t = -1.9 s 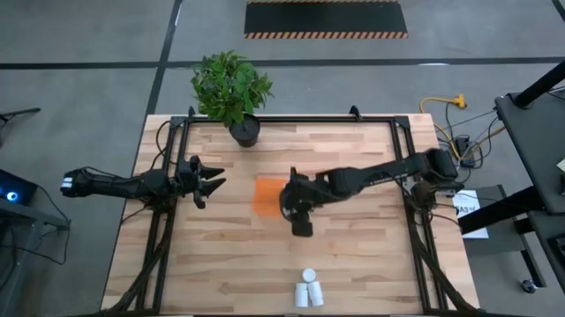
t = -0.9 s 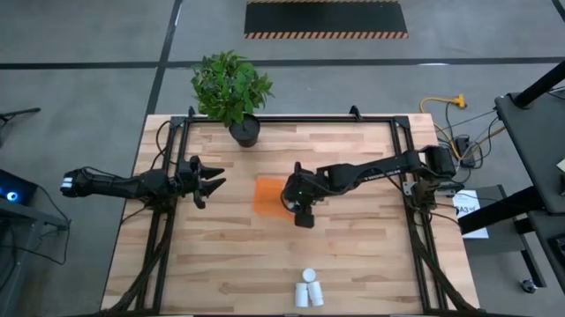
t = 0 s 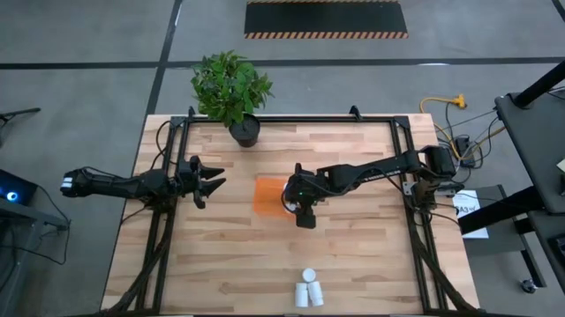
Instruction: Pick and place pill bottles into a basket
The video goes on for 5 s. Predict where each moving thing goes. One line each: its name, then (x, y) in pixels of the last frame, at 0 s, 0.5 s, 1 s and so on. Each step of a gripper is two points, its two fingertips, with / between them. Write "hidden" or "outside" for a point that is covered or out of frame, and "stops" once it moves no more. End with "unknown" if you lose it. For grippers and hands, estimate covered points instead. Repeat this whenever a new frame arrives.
white pill bottle: (309, 276) (309, 276) (309, 276) (309, 276) (309, 276) (309, 276) hidden hidden (298, 275) (287, 275) (290, 281)
robot's right gripper: (292, 212)/(292, 200) (293, 218)/(293, 206) (302, 255)/(298, 243) (306, 275)/(304, 262) (307, 279)/(305, 263) (309, 282)/(307, 261) (308, 285)/(306, 266) (304, 282)/(304, 273) (292, 274)/(294, 266) (281, 279)/(284, 272) (282, 280)/(286, 276)

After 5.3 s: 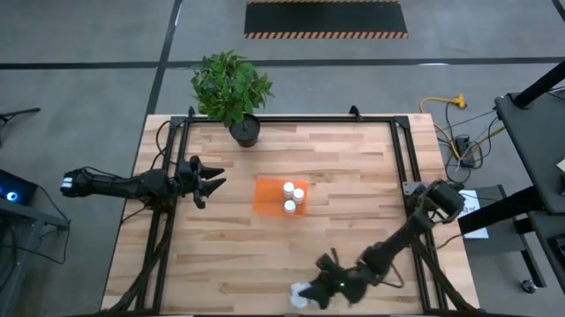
white pill bottle: (305, 290) (327, 286) (328, 269) (324, 263) (317, 263) (310, 264) (308, 258) (324, 243) (346, 236) (350, 233) (354, 231)
white pill bottle: (316, 298) (329, 298) (344, 300) (357, 303) (369, 307) (380, 310) (388, 312) stops
robot's right gripper: (297, 291)/(300, 287) (325, 283)/(326, 280) (326, 264)/(327, 262) (322, 257)/(323, 256) (319, 261)/(319, 260) (313, 264)/(314, 260) (298, 264)/(301, 255) (318, 245)/(323, 236) (345, 239)/(351, 231) (343, 234)/(349, 225) (345, 238)/(350, 229)

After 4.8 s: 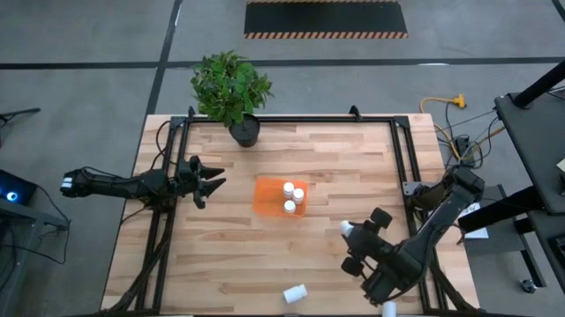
white pill bottle: (350, 231) (359, 232) (367, 254) (358, 257) (343, 260) (341, 252) (343, 240) (336, 244) (330, 248) stops
robot's right gripper: (343, 233)/(348, 224) (351, 235)/(356, 225) (365, 259)/(366, 248) (355, 267)/(357, 258) (341, 260)/(345, 254) (339, 251)/(341, 246) (346, 231)/(346, 229) (338, 233)/(340, 232) (327, 243)/(330, 243) (324, 242)/(328, 245) (326, 246)/(332, 247)

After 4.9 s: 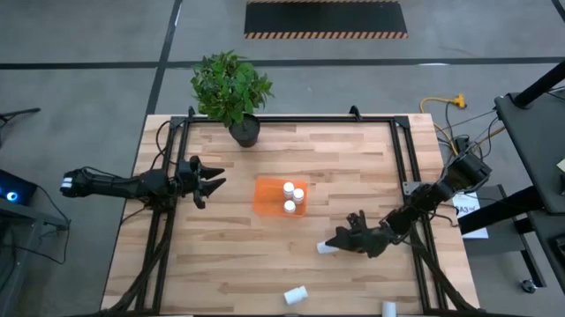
white pill bottle: (328, 247) (329, 263) (329, 280) hidden hidden hidden hidden hidden hidden hidden (306, 255)
robot's right gripper: (325, 243)/(330, 245) (328, 252)/(336, 251) (329, 260)/(337, 254) (333, 286)/(338, 270) (319, 310)/(321, 288) (319, 314)/(319, 292) (322, 311)/(320, 289) (317, 304)/(315, 288) (316, 293)/(315, 285) (299, 275)/(302, 267) (299, 252)/(301, 246)

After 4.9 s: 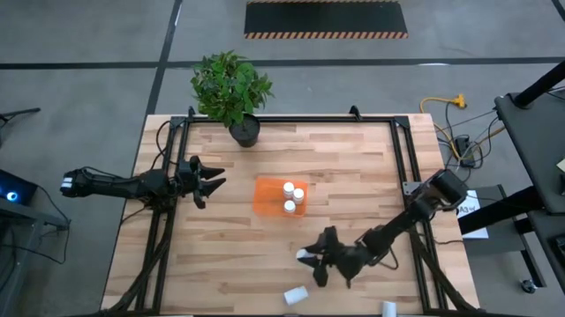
robot's right gripper: (298, 257)/(300, 250) (299, 245)/(301, 238) (297, 247)/(298, 240) (295, 249)/(297, 236) (295, 250)/(297, 233) (316, 280)/(311, 261) (307, 296)/(299, 275) (309, 306)/(302, 287) (308, 304)/(302, 287) (303, 299)/(301, 284) (301, 299)/(300, 284)

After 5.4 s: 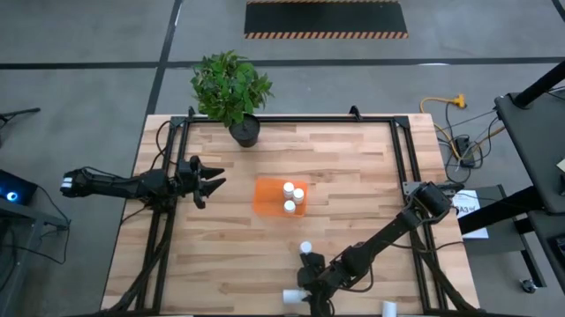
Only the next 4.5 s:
robot's right gripper: (302, 300)/(301, 285) (302, 300)/(300, 285) (305, 301)/(299, 287) (302, 297)/(295, 284) (302, 297)/(294, 284) (296, 295)/(288, 282) (303, 292)/(294, 280) (304, 293)/(296, 280) (301, 283)/(311, 273) (276, 284)/(289, 284)

